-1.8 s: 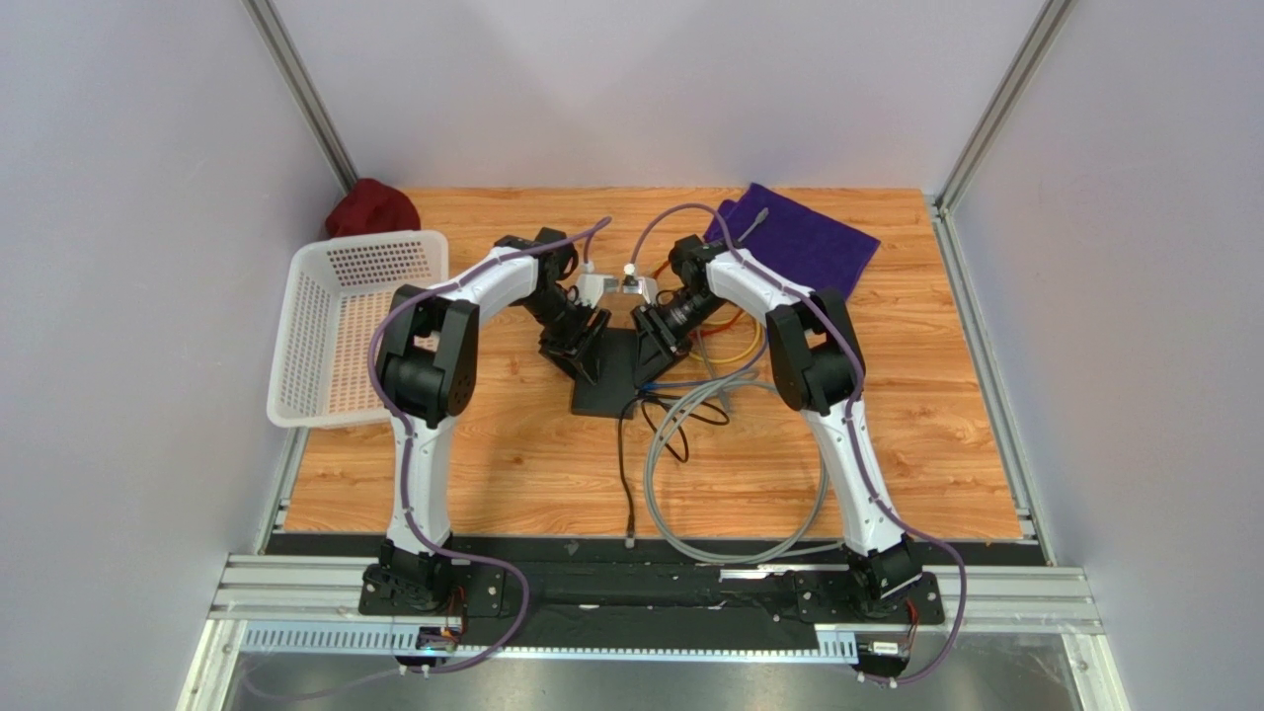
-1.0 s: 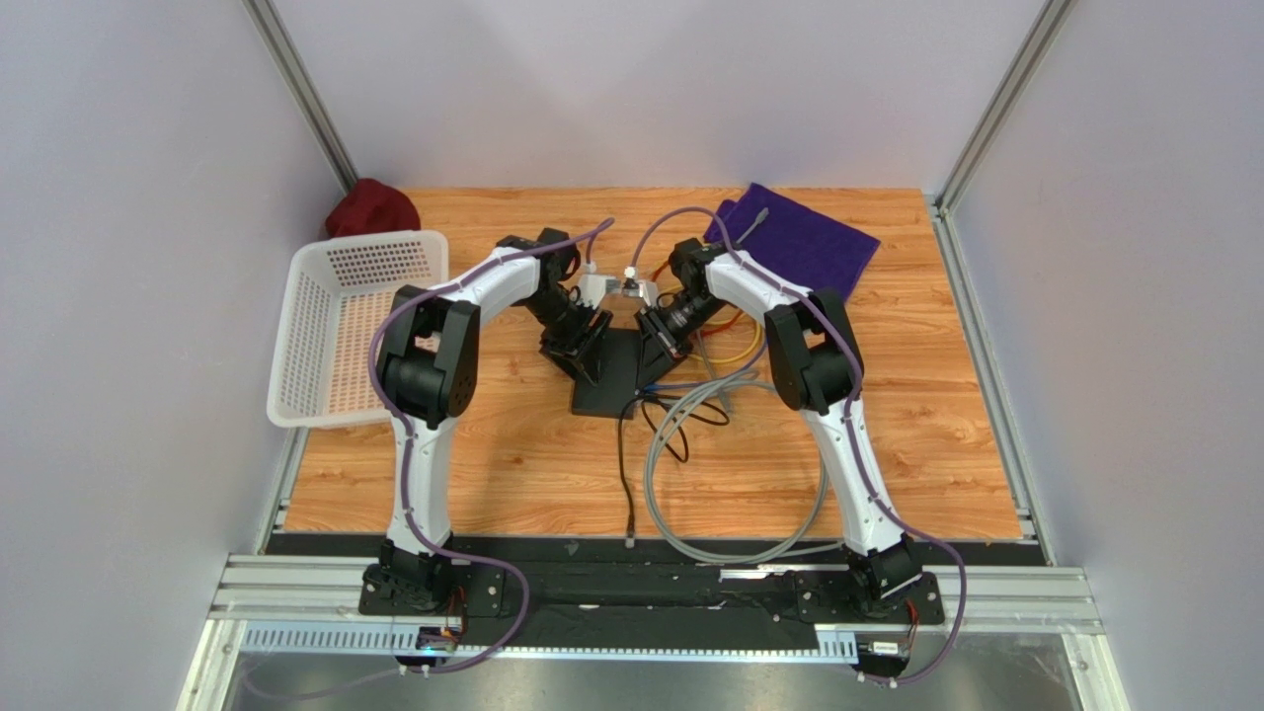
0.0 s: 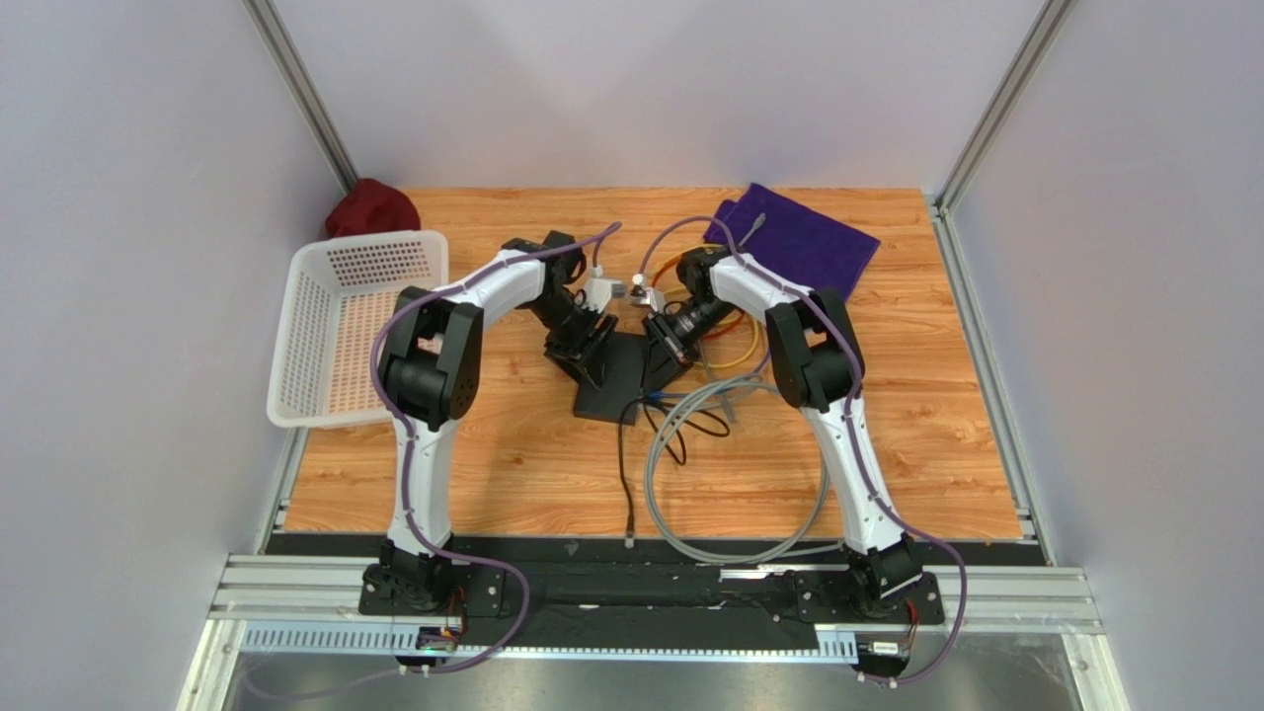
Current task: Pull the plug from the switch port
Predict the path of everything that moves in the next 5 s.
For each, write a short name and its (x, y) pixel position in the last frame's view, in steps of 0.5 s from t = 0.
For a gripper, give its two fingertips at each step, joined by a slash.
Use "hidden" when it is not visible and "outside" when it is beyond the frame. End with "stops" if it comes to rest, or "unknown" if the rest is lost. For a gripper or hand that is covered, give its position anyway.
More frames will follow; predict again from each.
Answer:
black network switch: (612, 377) (612, 374) (612, 373) (612, 373) (612, 373) (612, 373) (615, 361) (618, 344) stops
blue ethernet cable: (719, 365) (721, 364) (746, 333) (753, 327) (745, 337) (742, 340) (741, 342) (745, 338) (759, 326) (754, 330) (748, 335)
robot's left gripper: (582, 381)/(601, 387) (582, 381)/(601, 387) (582, 381)/(601, 388) (582, 381)/(602, 388) (581, 366)/(598, 373) (588, 418)/(588, 418) (581, 417)/(581, 417) (588, 381)/(592, 384) (580, 332)/(599, 339) (580, 346)/(598, 349) (584, 351)/(600, 352)
robot's right gripper: (647, 394)/(648, 394) (650, 387)/(652, 387) (682, 352)/(683, 352) (706, 276)/(709, 275) (677, 298)/(688, 295) (649, 354)/(650, 354) (649, 364)/(650, 364) (651, 362)/(657, 361) (671, 349)/(683, 347) (648, 362)/(663, 360) (643, 369)/(654, 370)

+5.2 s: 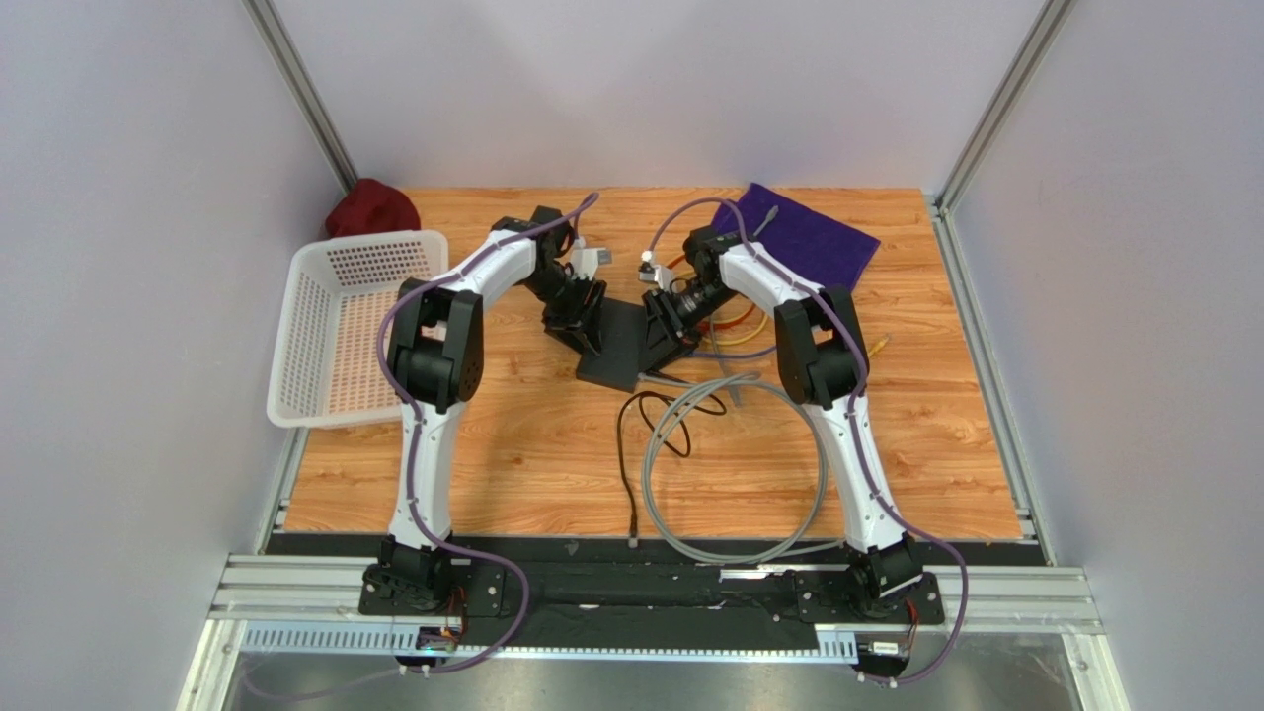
blue ethernet cable: (747, 336) (747, 336) (747, 336) (747, 336) (745, 337) (743, 339) (754, 333) (777, 313) (796, 291) (782, 312) (782, 312)
black ethernet cable: (664, 438) (664, 438) (664, 438) (662, 440) (662, 441) (662, 442) (670, 438) (693, 420) (721, 401) stops
yellow ethernet cable: (745, 322) (745, 322) (745, 322) (745, 322) (745, 322) (745, 322) (746, 314) (754, 298) (767, 283) (777, 289) (810, 282)
red ethernet cable: (717, 294) (717, 294) (717, 294) (717, 294) (717, 294) (717, 294) (714, 289) (719, 277) (733, 266) (746, 272) (743, 267)
robot's left gripper: (585, 352)/(601, 353) (585, 353)/(601, 354) (585, 353)/(601, 354) (584, 354)/(600, 355) (585, 355)/(600, 357) (586, 356)/(601, 357) (586, 356)/(601, 358) (586, 356)/(601, 358) (586, 356)/(601, 358) (579, 358)/(596, 360) (558, 358)/(576, 359)
robot's right gripper: (642, 369)/(652, 371) (643, 371)/(650, 372) (643, 373)/(650, 373) (644, 376)/(644, 376) (645, 379)/(645, 379) (645, 382)/(645, 382) (665, 384)/(665, 384) (737, 331)/(737, 331) (732, 314)/(737, 313) (674, 319)/(683, 316) (659, 356)/(659, 356)

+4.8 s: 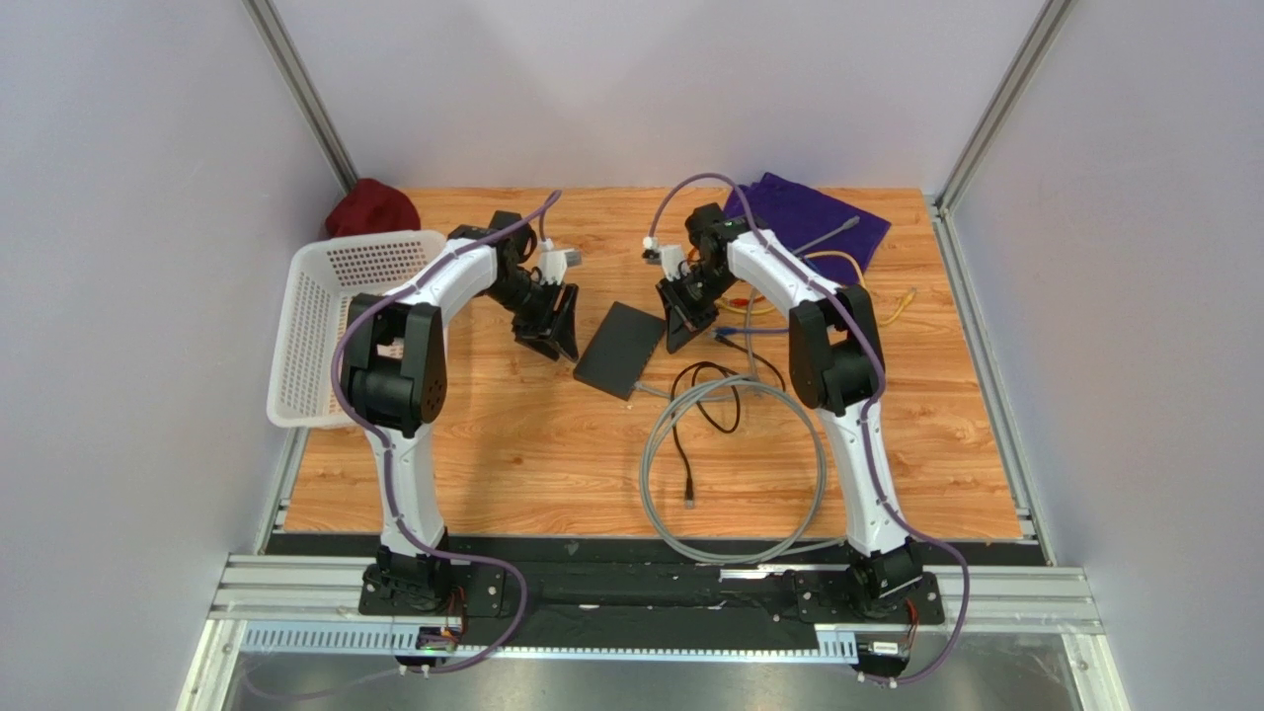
black network switch: (620, 350) (591, 340) (592, 342) (593, 342) (593, 342) (593, 342) (594, 347) (601, 351) (608, 356) stops
robot's right gripper: (669, 351)/(669, 351) (628, 360)/(630, 359) (637, 358)/(647, 354) (623, 374)/(632, 372) (623, 374)/(629, 373) (624, 375)/(625, 375) (626, 382)/(626, 382) (631, 388)/(631, 388) (635, 393)/(635, 393) (658, 402)/(658, 402) (702, 346)/(702, 346)

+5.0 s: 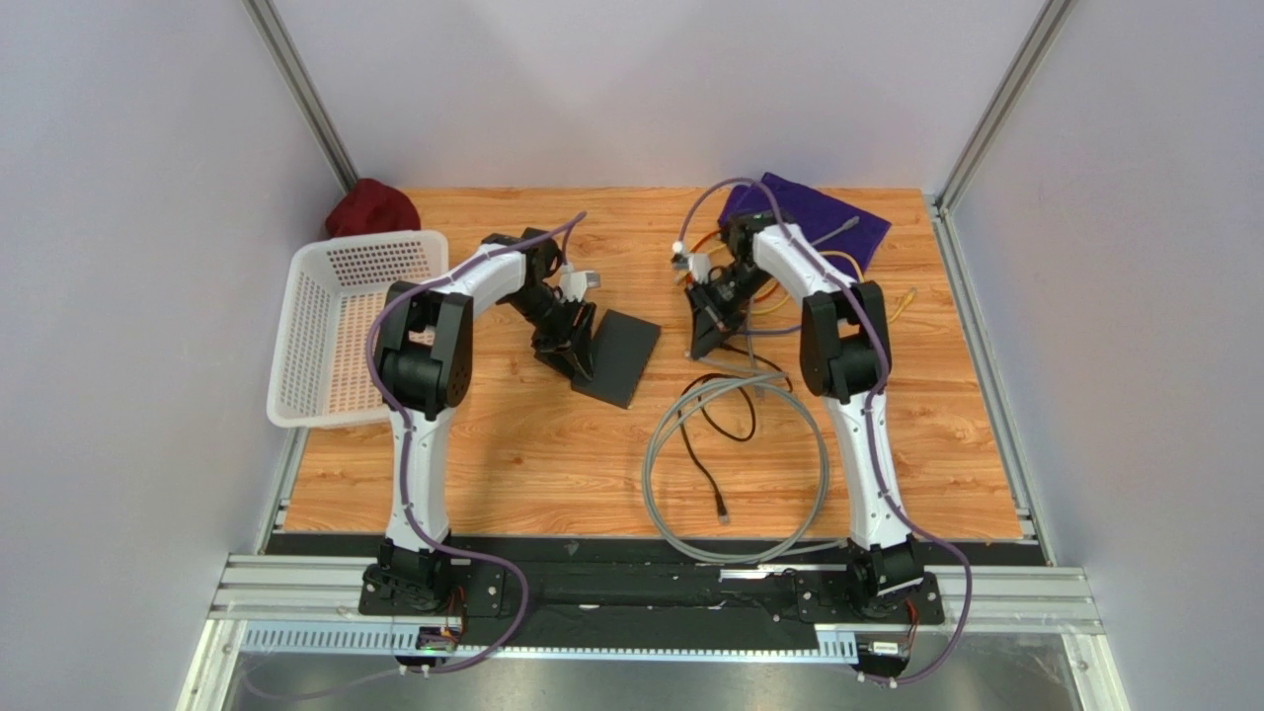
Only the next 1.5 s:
yellow ethernet cable: (806, 282) (773, 282) stops
robot's left gripper: (574, 377)/(590, 376) (541, 358)/(560, 359) (536, 287)/(568, 298) (473, 186)/(525, 203)
robot's right gripper: (697, 356)/(697, 356) (748, 255)/(765, 249) (759, 196)/(801, 185) (792, 220)/(842, 208)

